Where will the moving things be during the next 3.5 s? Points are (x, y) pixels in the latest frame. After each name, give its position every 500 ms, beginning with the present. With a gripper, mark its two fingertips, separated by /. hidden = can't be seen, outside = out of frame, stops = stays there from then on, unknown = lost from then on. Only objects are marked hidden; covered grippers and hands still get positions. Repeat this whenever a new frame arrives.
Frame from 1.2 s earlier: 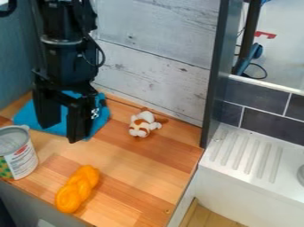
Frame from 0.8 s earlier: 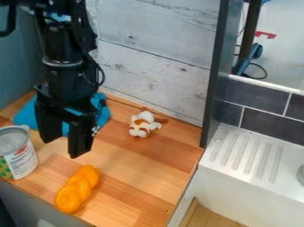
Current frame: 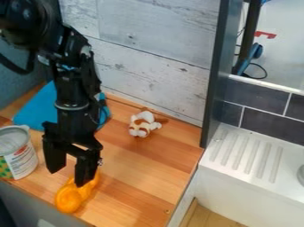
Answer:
orange braided toy bread: (77, 189) (79, 172) (82, 156) (111, 149) (158, 148) (161, 150) (161, 152) (161, 154)
black robot gripper: (57, 170)/(84, 184) (63, 162)/(88, 174) (68, 153)/(93, 164) (99, 150)/(123, 160) (147, 151)/(171, 161) (148, 151)/(172, 160) (148, 153)/(172, 161) (142, 140)/(171, 148)

